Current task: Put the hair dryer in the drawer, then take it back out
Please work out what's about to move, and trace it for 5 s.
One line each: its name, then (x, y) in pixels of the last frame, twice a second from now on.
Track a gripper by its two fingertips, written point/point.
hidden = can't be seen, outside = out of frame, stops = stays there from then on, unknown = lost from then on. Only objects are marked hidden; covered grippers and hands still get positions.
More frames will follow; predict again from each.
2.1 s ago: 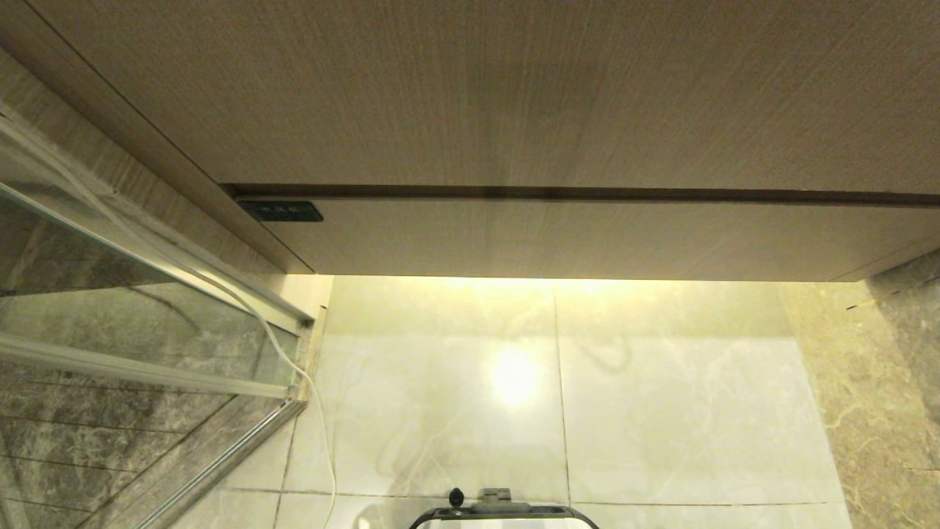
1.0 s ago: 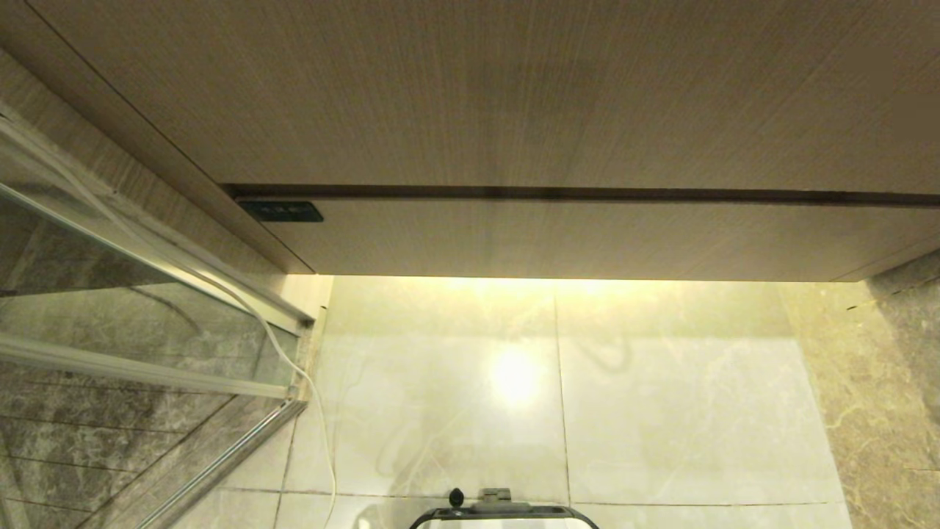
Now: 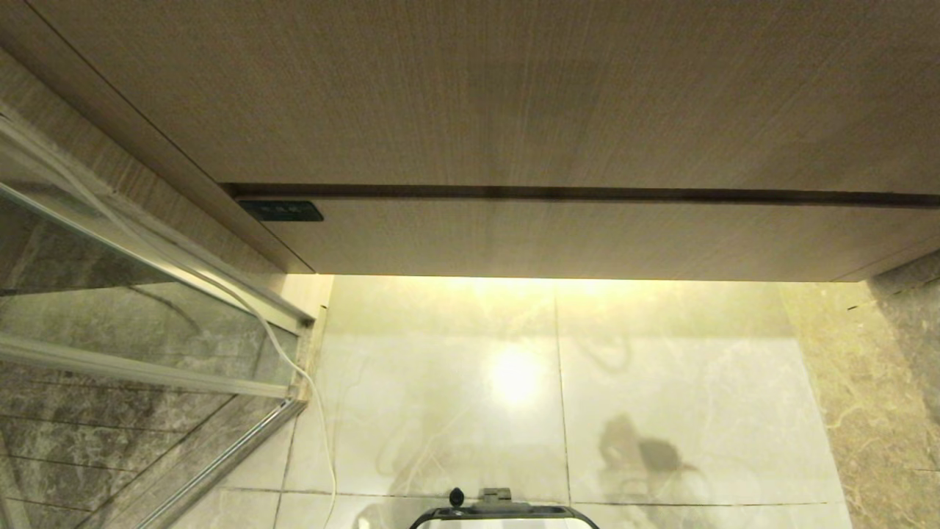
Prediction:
wooden drawer: (570, 223) (570, 223) (570, 223) (570, 223) (570, 223) (570, 223) (570, 223) (571, 230) (573, 241) (579, 280) (581, 296)
robot's right gripper: outside (787, 377)/(811, 314) (721, 323)/(759, 240) (671, 302)/(706, 213) (666, 293)/(694, 210) (654, 271)/(681, 193) (645, 269)/(671, 195) (643, 284)/(665, 212) (658, 327)/(677, 257) (675, 352)/(693, 282) (748, 430)/(760, 346)

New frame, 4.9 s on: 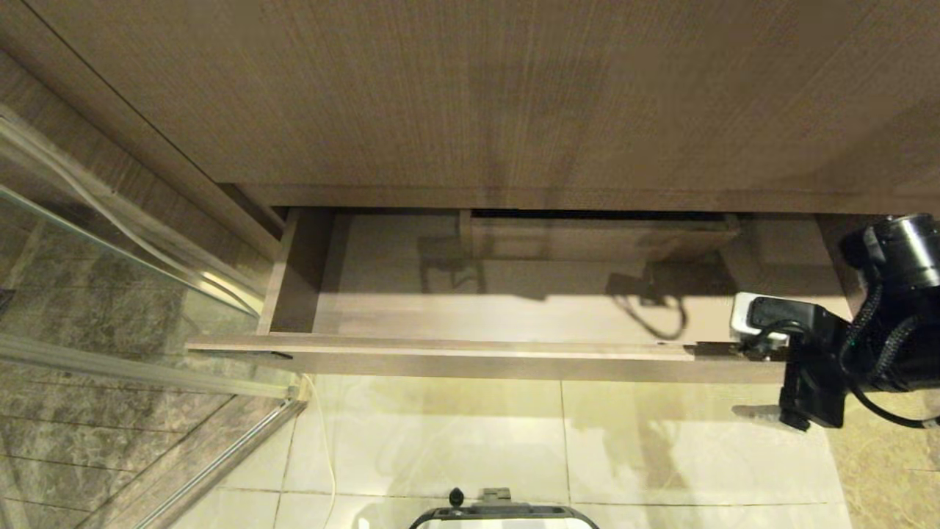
wooden drawer: (580, 291) (583, 308) (585, 329) (588, 351) (590, 373) (585, 376) (578, 381) (573, 385) (568, 390) (564, 396) (569, 425)
white hair dryer: hidden hidden hidden hidden hidden hidden (761, 6) (738, 41) (707, 90) (680, 139) (699, 199)
robot's right gripper: (726, 414)/(738, 334) (788, 419)/(832, 335) (931, 465)/outside outside outside outside outside outside outside outside outside

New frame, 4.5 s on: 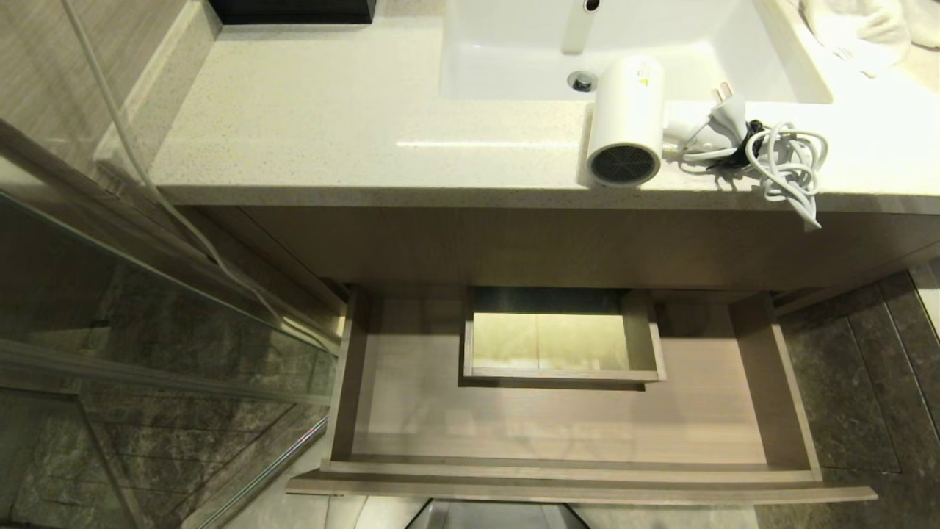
wooden drawer: (564, 394) (569, 423) (574, 453) (576, 464) stops
white hair dryer: (679, 135) (698, 195) (718, 255) (726, 279) (726, 279) (726, 279) (726, 279) (726, 279) (726, 279) (726, 278) (752, 288)
robot's right gripper: outside outside outside outside outside (868, 390)/(857, 258) (827, 380)/(810, 252) (807, 365)/(795, 247) (774, 345)/(768, 237) (759, 337)/(755, 237) (767, 315)/(766, 262)

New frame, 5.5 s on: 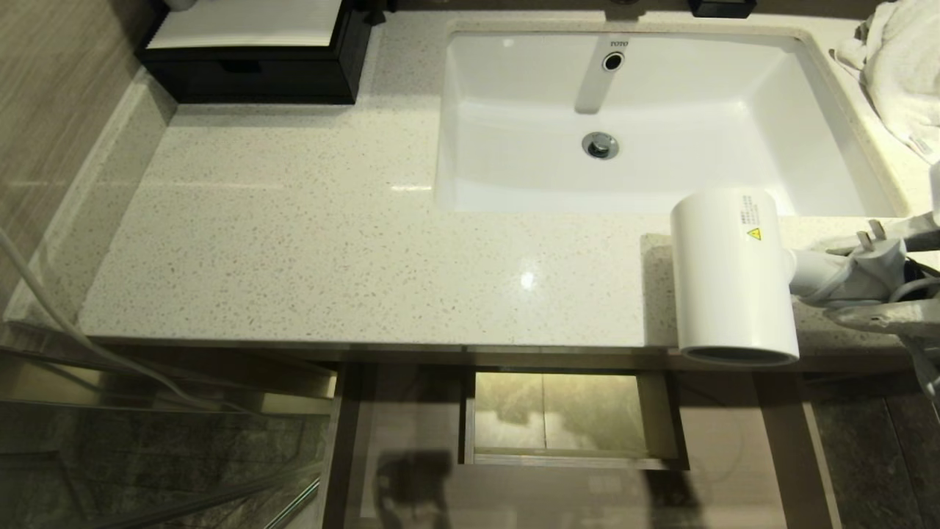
wooden drawer: (576, 464) (576, 464) (576, 464) (576, 464) (575, 458) (573, 445) (568, 408) (563, 381) (566, 369) (570, 359) (574, 348)
white hair dryer: (790, 285) (854, 274) (912, 285) (937, 298) (938, 296) (938, 286) (937, 291) hidden hidden hidden hidden
robot's right gripper: (816, 313)/(817, 256) (883, 334)/(898, 280) outside outside outside outside outside outside outside outside outside

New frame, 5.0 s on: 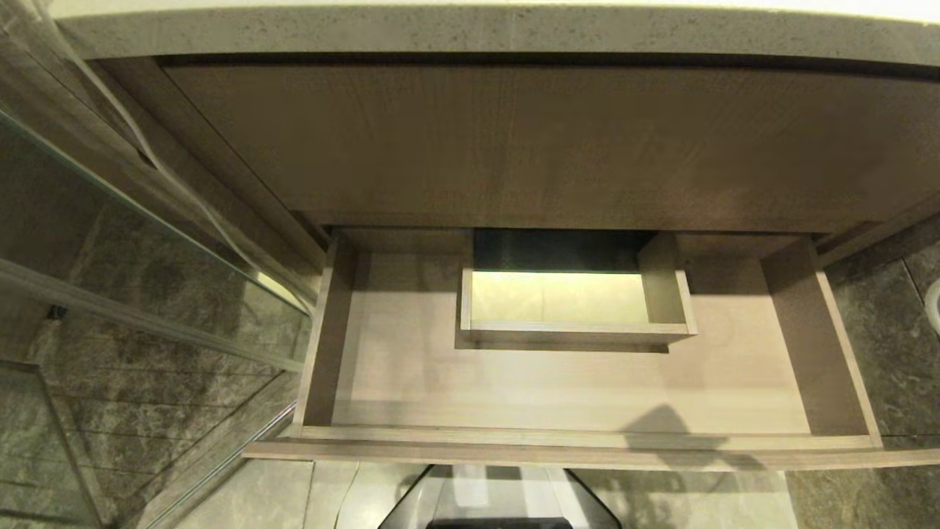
wooden drawer: (574, 348) (581, 344) (587, 359) (590, 370) stops
white hair dryer: hidden hidden (937, 314) (932, 290) (918, 301) (888, 326) (863, 336) (856, 334) (832, 323) (808, 312) (802, 310)
robot's right gripper: outside outside outside outside outside (928, 409)/outside (877, 383)/(930, 377) (863, 371)/(912, 367) (823, 338)/(865, 335) (800, 314)/(836, 307) (795, 308)/(857, 295)

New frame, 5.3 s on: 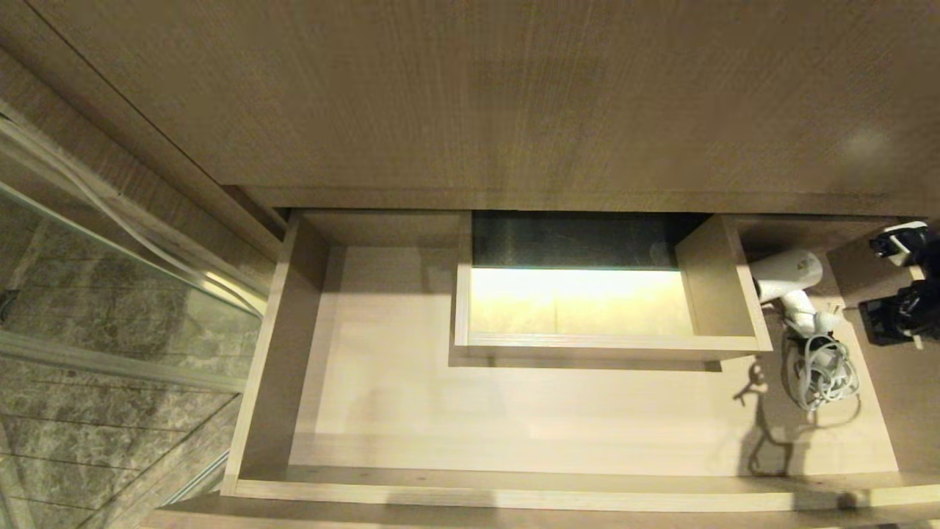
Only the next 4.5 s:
wooden drawer: (590, 373) (590, 373) (590, 373) (590, 373) (590, 368) (588, 356) (577, 270) (572, 235) (570, 223) (570, 223)
white hair dryer: (803, 312) (803, 312) (803, 312) (803, 312) (801, 306) (795, 292) (761, 205) hidden hidden hidden
robot's right gripper: (844, 316)/(893, 306) outside outside outside outside outside (925, 305)/(928, 305) (920, 296)/(922, 295) outside outside

